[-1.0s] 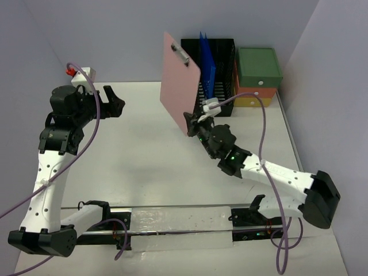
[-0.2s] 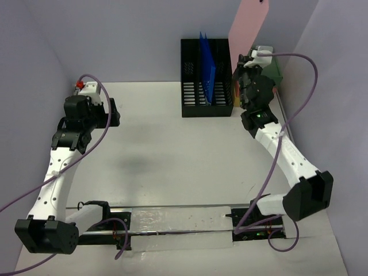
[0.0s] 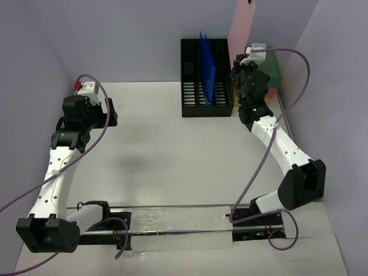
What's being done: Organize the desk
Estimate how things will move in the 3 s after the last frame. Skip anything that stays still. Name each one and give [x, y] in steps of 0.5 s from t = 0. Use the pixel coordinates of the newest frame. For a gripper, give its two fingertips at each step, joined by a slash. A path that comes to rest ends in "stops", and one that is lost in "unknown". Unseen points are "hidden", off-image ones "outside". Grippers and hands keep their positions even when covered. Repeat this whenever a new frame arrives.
pink clipboard: [241, 31] [231, 38] [225, 47] [222, 67] [223, 71] stops
robot's left gripper: [96, 115]/[117, 114] [96, 114]/[117, 113] [92, 113]/[112, 111] [90, 113]/[110, 111] [88, 110]/[108, 108] [76, 124]/[99, 123] [79, 159]/[100, 160]
robot's right gripper: [239, 55]/[239, 55] [233, 62]/[233, 62] [227, 69]/[227, 69] [224, 77]/[228, 77] [226, 78]/[235, 78] [254, 90]/[267, 95] [258, 133]/[271, 143]

